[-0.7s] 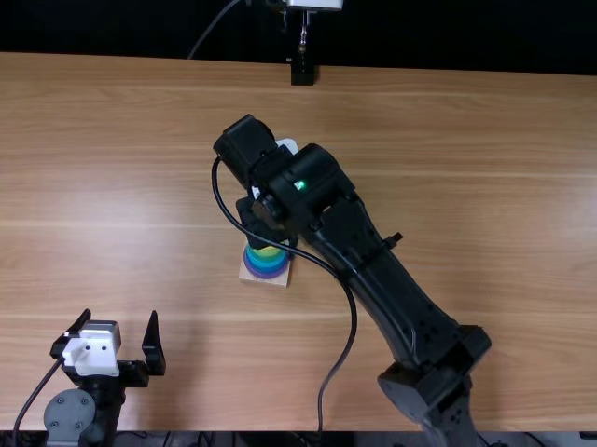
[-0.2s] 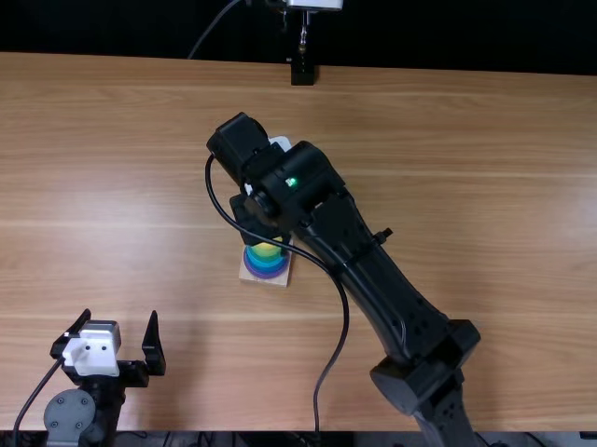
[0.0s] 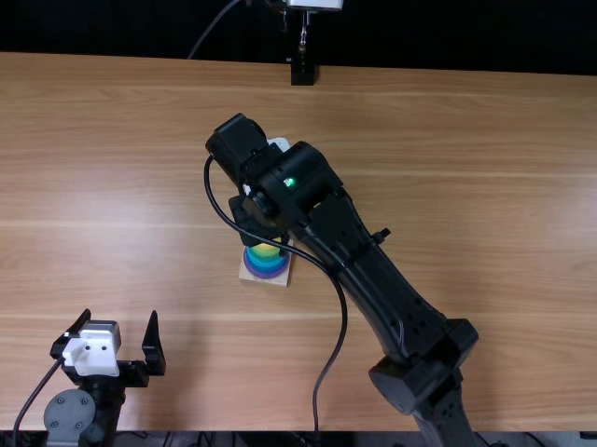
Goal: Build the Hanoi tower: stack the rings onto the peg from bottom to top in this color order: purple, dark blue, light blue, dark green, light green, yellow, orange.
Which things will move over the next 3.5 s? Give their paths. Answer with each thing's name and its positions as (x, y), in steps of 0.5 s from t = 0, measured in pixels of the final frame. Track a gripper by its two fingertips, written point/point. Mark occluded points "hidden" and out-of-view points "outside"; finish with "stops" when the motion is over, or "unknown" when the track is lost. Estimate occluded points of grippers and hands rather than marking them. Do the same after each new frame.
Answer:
robot's right gripper: (249, 223)/(277, 212) (242, 227)/(280, 212) (221, 210)/(271, 191) (323, 156)/(385, 153) (441, 192)/(511, 195) (449, 285)/(513, 289) (439, 304)/(500, 306) (437, 310)/(498, 312)

